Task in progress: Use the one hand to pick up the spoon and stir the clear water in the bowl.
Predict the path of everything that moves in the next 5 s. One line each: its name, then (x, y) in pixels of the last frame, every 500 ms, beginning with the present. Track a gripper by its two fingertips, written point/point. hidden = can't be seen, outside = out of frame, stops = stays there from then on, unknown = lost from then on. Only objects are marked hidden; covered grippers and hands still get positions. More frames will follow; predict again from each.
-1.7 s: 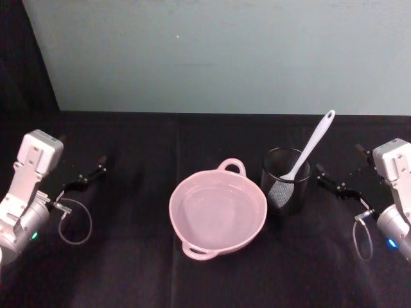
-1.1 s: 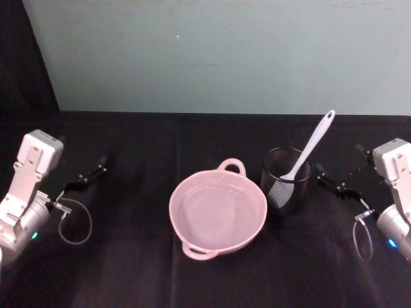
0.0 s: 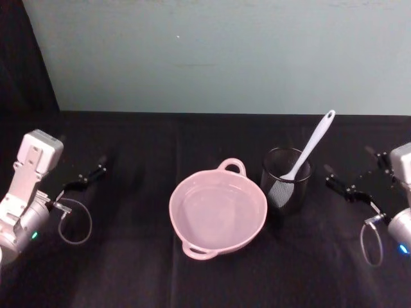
white spatula spoon: (302, 160) (302, 160) (302, 160) (302, 160) (302, 160) (302, 160) (302, 160) (302, 160) (301, 160) (298, 131) (295, 113)
robot's right gripper: (329, 171)/(367, 153) (344, 175)/(385, 159) (344, 172)/(384, 157) (335, 163)/(374, 153) (317, 143)/(347, 143) (309, 130)/(331, 136) (307, 124)/(326, 131) (308, 126)/(318, 130) (315, 128)/(318, 128) (305, 103)/(309, 101) (294, 79)/(299, 76)

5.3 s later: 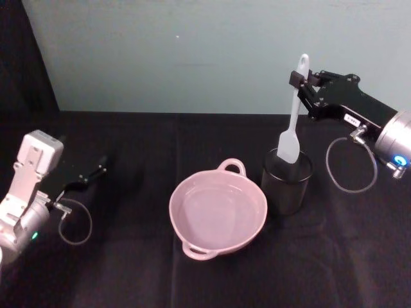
white spatula spoon: (295, 111) (295, 111) (253, 131) (217, 168) (208, 182) (225, 166) (225, 171) (218, 178) (219, 166) (236, 156) (231, 172)
robot's right gripper: (294, 80)/(299, 77) (294, 80)/(299, 77) (246, 100)/(250, 96) (213, 147)/(217, 143) (198, 155)/(202, 151) (218, 134)/(222, 131) (231, 144)/(235, 140) (198, 161)/(202, 157) (200, 145)/(204, 141) (233, 130)/(237, 127) (227, 145)/(231, 141)

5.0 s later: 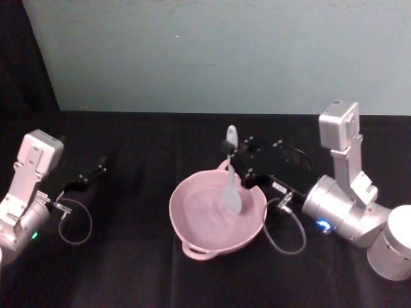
white spatula spoon: (231, 172) (197, 180) (219, 158) (236, 160) (234, 159) (232, 159) (232, 159) (233, 169) (204, 180) (214, 166) (239, 162)
robot's right gripper: (227, 145)/(231, 141) (192, 156)/(196, 152) (216, 133)/(220, 130) (233, 135)/(238, 132) (203, 157)/(207, 153) (195, 147)/(199, 143) (237, 129)/(242, 126) (231, 145)/(236, 142) (196, 155)/(201, 152) (212, 137)/(217, 134) (245, 134)/(249, 132)

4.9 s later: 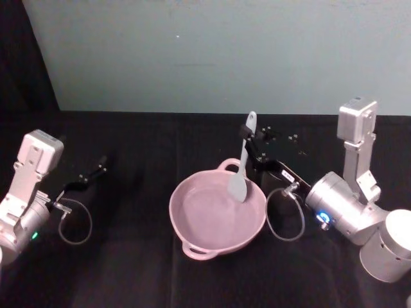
white spatula spoon: (243, 158) (223, 176) (200, 176) (227, 163) (239, 166) (213, 181) (201, 172) (234, 157) (235, 164) (205, 175) (214, 143)
robot's right gripper: (243, 132)/(248, 129) (224, 149)/(228, 146) (198, 149)/(203, 146) (222, 134)/(226, 131) (243, 138)/(247, 135) (207, 159)/(212, 155) (193, 144)/(197, 141) (235, 126)/(240, 124) (239, 133)/(244, 130) (195, 154)/(199, 150) (208, 118)/(213, 114)

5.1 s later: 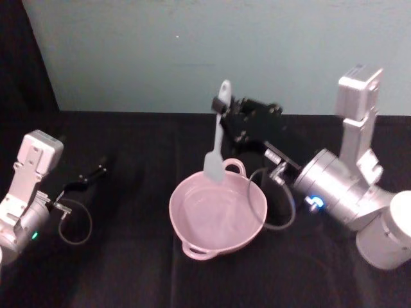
white spatula spoon: (218, 134) (272, 78) (300, 101) (297, 116) (295, 131) (289, 145) (289, 152) (295, 156) (300, 160) stops
robot's right gripper: (217, 104)/(222, 100) (275, 45)/(281, 42) (301, 68)/(307, 65) (303, 89)/(308, 86) (296, 101)/(301, 99) (291, 113)/(296, 111) (297, 119)/(300, 118) (301, 126)/(306, 125) (310, 133)/(324, 135) (318, 144)/(345, 144) (335, 155)/(373, 143)

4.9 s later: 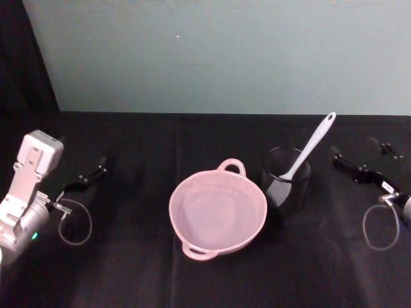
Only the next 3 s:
robot's right gripper: (333, 154)/(369, 144) (331, 147)/(370, 129) (324, 156)/(360, 140) (327, 163)/(363, 146) stops

